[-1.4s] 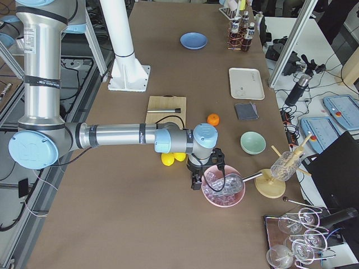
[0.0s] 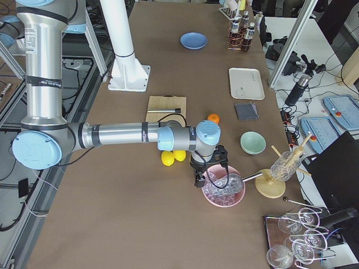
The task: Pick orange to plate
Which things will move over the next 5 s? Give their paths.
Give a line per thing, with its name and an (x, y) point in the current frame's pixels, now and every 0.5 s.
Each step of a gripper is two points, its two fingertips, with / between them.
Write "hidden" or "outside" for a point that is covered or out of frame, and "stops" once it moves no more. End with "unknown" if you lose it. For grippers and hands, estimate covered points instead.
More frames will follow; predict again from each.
blue plate: (194, 40) (194, 40) (194, 40) (194, 40) (194, 40) (194, 40) (194, 40) (197, 44) (201, 48) (202, 65) (201, 73)
robot's left gripper: outside outside outside (206, 2)/(203, 6) (200, 19)/(198, 22) (197, 29)/(196, 33) (196, 34)/(195, 36) (195, 36)/(195, 36) (201, 41)/(201, 41) (203, 58)/(203, 58) (199, 69)/(199, 69)
robot's right gripper: (193, 166)/(197, 184) (192, 167)/(196, 185) (202, 155)/(208, 172) (208, 137)/(213, 154) (209, 124)/(211, 138) (209, 120)/(211, 134) stops

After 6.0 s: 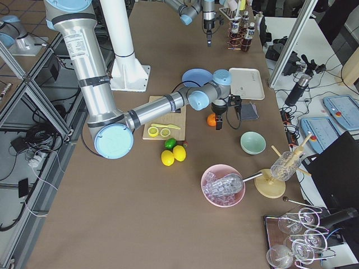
orange: (213, 119) (213, 119) (213, 119) (213, 119) (212, 111) (210, 92) (207, 83) (203, 81) (200, 79) stops
robot's left gripper: (209, 45)/(209, 49) (212, 22)/(210, 25) (211, 19)/(208, 22) (210, 19)/(208, 22) (210, 19)/(208, 22) (210, 19)/(208, 22) (210, 19)/(207, 22) (209, 19)/(207, 22) (208, 18)/(206, 22) (204, 9)/(203, 13) outside/(198, 2)
robot's right gripper: (217, 116)/(218, 129) (217, 114)/(218, 126) (216, 113)/(216, 124) (212, 114)/(213, 126) (210, 113)/(211, 122) (210, 91)/(209, 98) (204, 77)/(202, 84) (199, 76)/(197, 82) (201, 73)/(198, 82) (208, 70)/(206, 79) (217, 80)/(216, 90)

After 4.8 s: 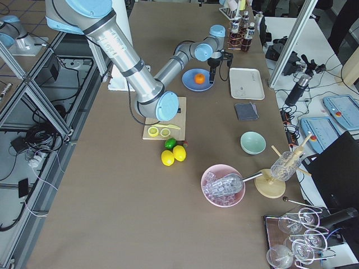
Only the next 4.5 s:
robot's left gripper: (203, 3)/(200, 7) outside stops
robot's right gripper: (212, 73)/(211, 83) (222, 92)/(224, 103) (220, 134)/(225, 148) (202, 169)/(202, 187) (190, 182)/(187, 201) (191, 181)/(188, 200) (189, 182)/(186, 201) (189, 181)/(186, 200) (189, 179)/(186, 198) (189, 178)/(186, 197)

